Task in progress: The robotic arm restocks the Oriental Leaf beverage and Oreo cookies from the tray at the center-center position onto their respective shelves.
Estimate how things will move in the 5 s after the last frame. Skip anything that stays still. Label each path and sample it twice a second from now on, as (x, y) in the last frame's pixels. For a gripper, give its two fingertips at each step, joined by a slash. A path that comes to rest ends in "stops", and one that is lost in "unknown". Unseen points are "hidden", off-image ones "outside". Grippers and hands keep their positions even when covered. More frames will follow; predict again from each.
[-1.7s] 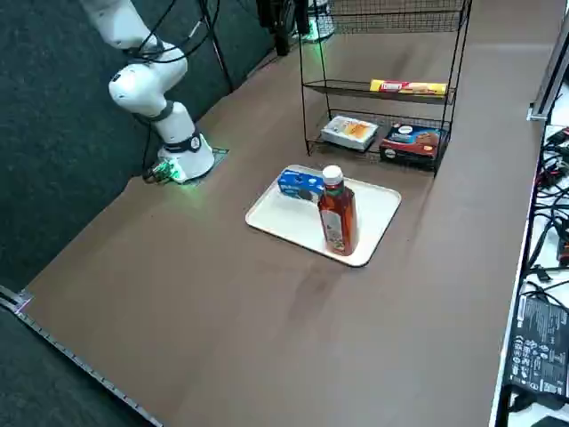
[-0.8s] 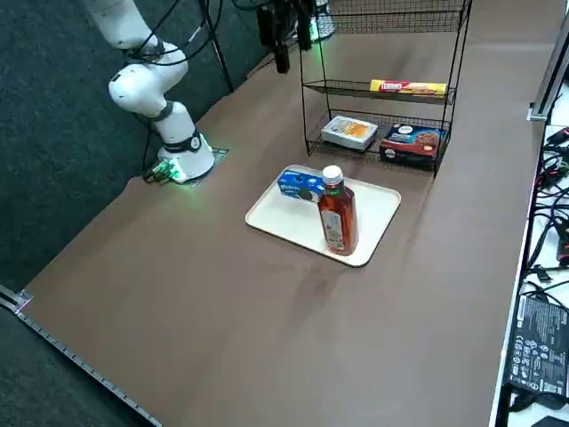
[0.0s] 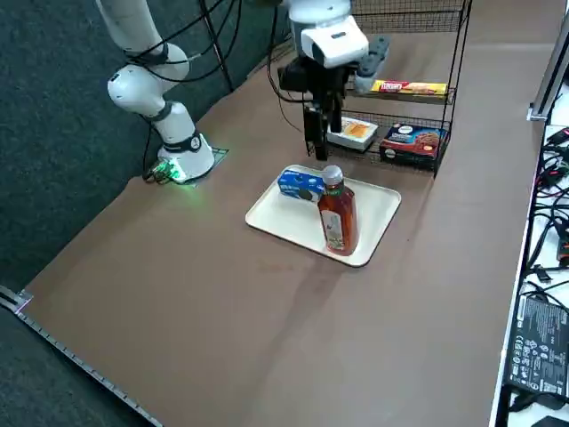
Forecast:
amber tea bottle with white cap: (337, 213) (337, 213) (337, 213) (337, 213) (337, 213) (338, 183) (339, 149) (341, 100) (343, 59) (349, 52) (346, 55)
gripper: (321, 157)/(335, 132) (325, 177)/(341, 152) (323, 190)/(340, 165) (322, 196)/(340, 171) (323, 199)/(339, 178) (325, 193)/(337, 178) (324, 138)/(336, 122) (320, 77)/(332, 57) (322, 53)/(333, 28) (326, 56)/(335, 30) (327, 62)/(335, 38)

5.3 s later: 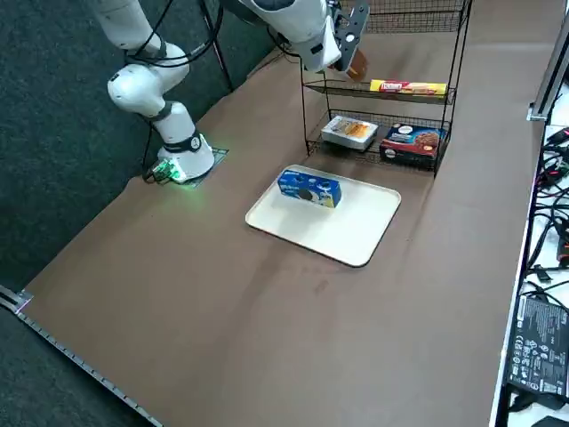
amber tea bottle with white cap: (345, 57) (345, 62) (344, 68) (344, 72) stops
gripper: (327, 64)/(335, 42) (327, 69)/(335, 48) (328, 76)/(336, 56) (328, 78)/(338, 53) (326, 81)/(339, 47) (319, 92)/(333, 58) (301, 117)/(319, 85) (297, 160)/(315, 133) (299, 182)/(315, 158) (301, 187)/(316, 165) (300, 194)/(315, 172)

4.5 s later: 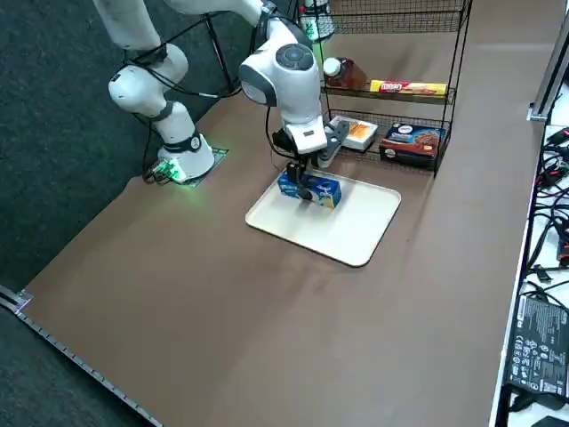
blue Oreo cookie box: (309, 188) (309, 188) (309, 188) (310, 187) (311, 183) (310, 156) (308, 81) (306, 6) hidden hidden hidden
gripper: (301, 187)/(316, 165) (300, 194)/(315, 172) (303, 194)/(318, 173) (301, 198)/(316, 178) (304, 197)/(314, 184) (307, 175)/(317, 161) (291, 100)/(303, 85) (301, 16)/outside outside outside outside

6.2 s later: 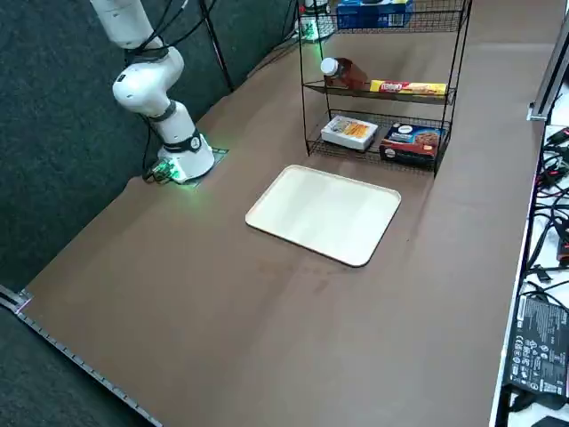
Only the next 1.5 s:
gripper: (358, 2)/outside (334, 24)/(351, 2) (316, 42)/(333, 24) (298, 42)/(317, 24)

